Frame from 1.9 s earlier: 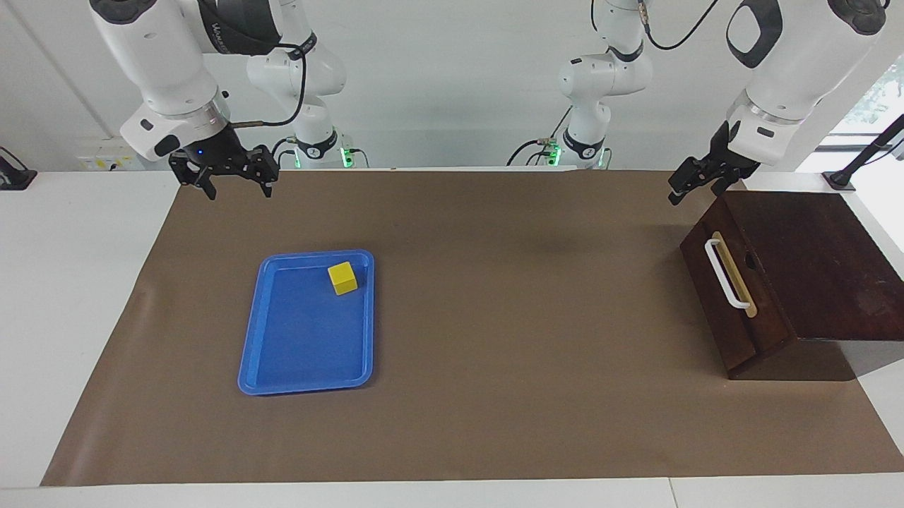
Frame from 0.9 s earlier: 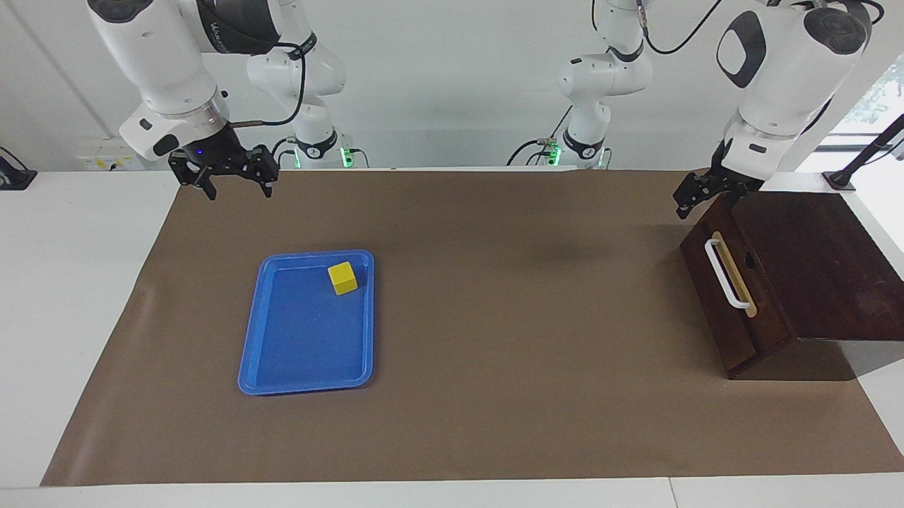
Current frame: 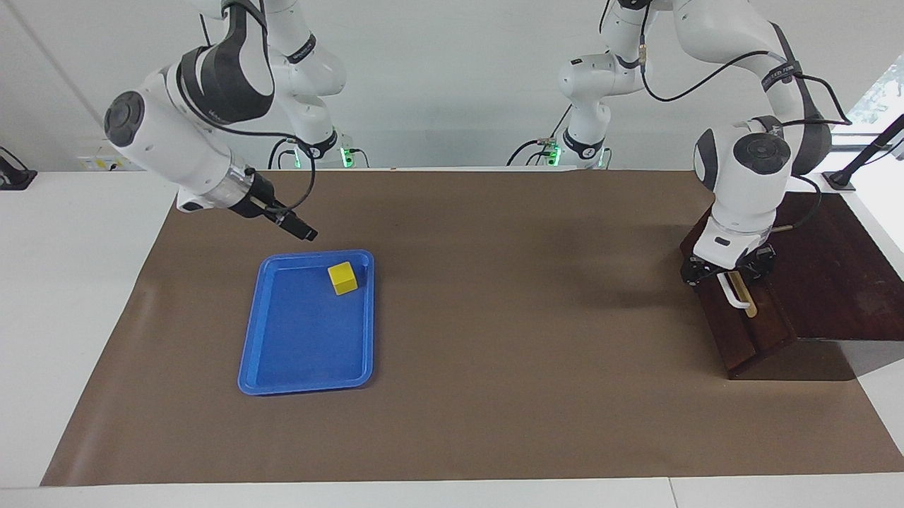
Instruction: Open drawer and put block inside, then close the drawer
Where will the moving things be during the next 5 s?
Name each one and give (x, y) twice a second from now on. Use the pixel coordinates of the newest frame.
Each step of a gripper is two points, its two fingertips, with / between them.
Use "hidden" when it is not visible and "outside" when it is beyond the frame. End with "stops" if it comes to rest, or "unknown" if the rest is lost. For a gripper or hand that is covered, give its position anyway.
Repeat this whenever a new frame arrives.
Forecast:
yellow block: (342, 278) (342, 278) (342, 278) (342, 278) (342, 278) (342, 278) (342, 279) (346, 281) (388, 285) (460, 284) (469, 282)
wooden drawer with white handle: (775, 277) (775, 277) (774, 277) (745, 277) (719, 277) (708, 277) stops
robot's left gripper: (699, 289)/(747, 283) (700, 292)/(748, 287) (683, 298)/(729, 296) (638, 305)/(683, 300) (605, 303)/(648, 297) (614, 273)/(656, 259) (565, 263)/(582, 231) (559, 284)/(552, 248) (561, 290)/(550, 254) (520, 297)/(506, 262) (504, 307)/(490, 272)
robot's right gripper: (288, 216)/(314, 237) (305, 244)/(320, 272) (315, 255)/(330, 284) (320, 266)/(334, 296) (325, 266)/(339, 295) (329, 265)/(344, 294) (335, 270)/(344, 289) (333, 274)/(342, 291) (377, 274)/(382, 295) (460, 270)/(462, 293) (465, 269)/(467, 292)

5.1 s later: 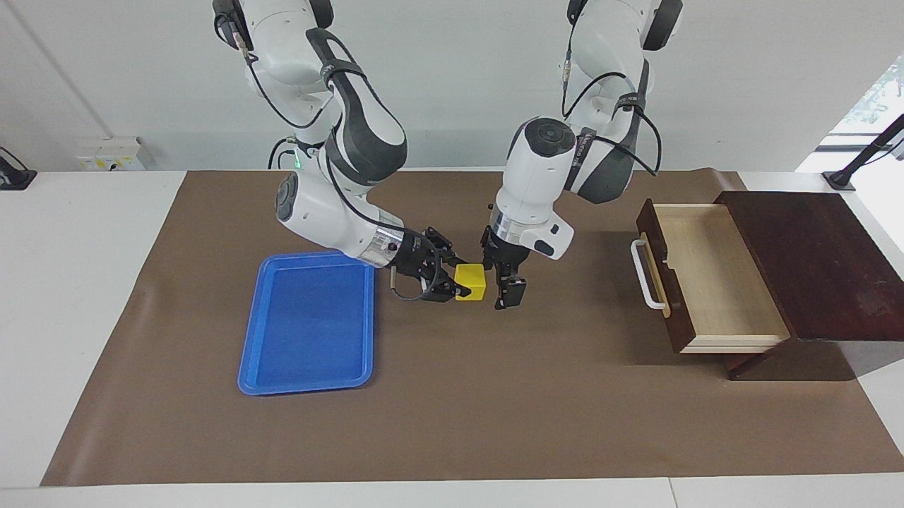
yellow block: (470, 282) (470, 282) (469, 282) (473, 281) (527, 273) (675, 256) (702, 260) (702, 268) (707, 268) (713, 268) hidden
wooden drawer with white handle: (708, 277) (708, 277) (708, 277) (708, 277) (708, 277) (708, 277) (708, 277) (708, 277) (712, 277) (735, 277) (773, 277)
robot's left gripper: (501, 307)/(487, 272) (489, 306)/(476, 271) (480, 302)/(473, 281) (479, 302)/(473, 281) (532, 293)/(528, 270) (707, 270)/(699, 246) (707, 280)/(697, 259) (703, 275)/(691, 240) (641, 284)/(639, 248) (701, 285)/(694, 249) (734, 283)/(729, 248)
robot's right gripper: (465, 269)/(467, 292) (465, 269)/(467, 292) (465, 269)/(467, 292) (465, 268)/(467, 293) (459, 260)/(461, 300) (458, 260)/(460, 299) (392, 237)/(408, 270) (300, 237)/(340, 244) (237, 200)/(288, 198) (230, 190)/(280, 188) (221, 197)/(269, 196)

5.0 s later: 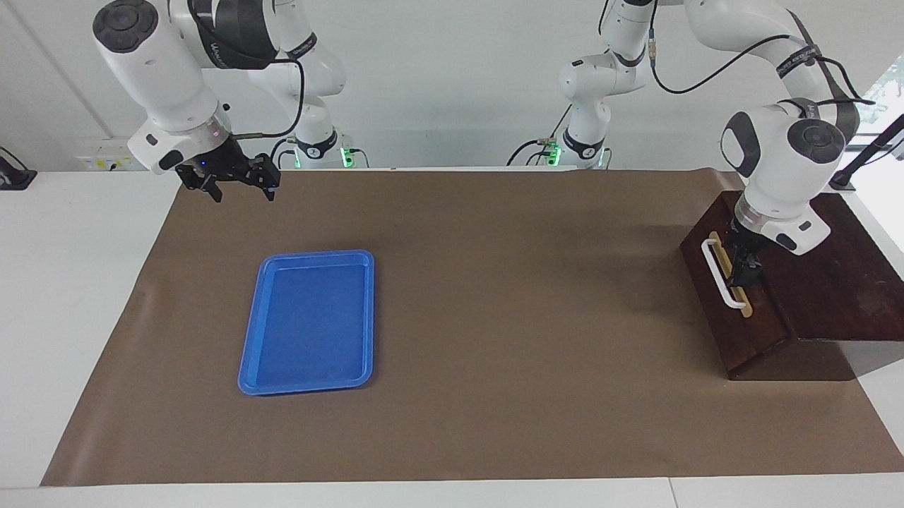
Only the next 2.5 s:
robot's left gripper: (734, 283)/(729, 248) (731, 282)/(731, 247) (700, 233)/(723, 207) (656, 214)/(695, 203) (657, 205)/(697, 196) (658, 204)/(699, 195)

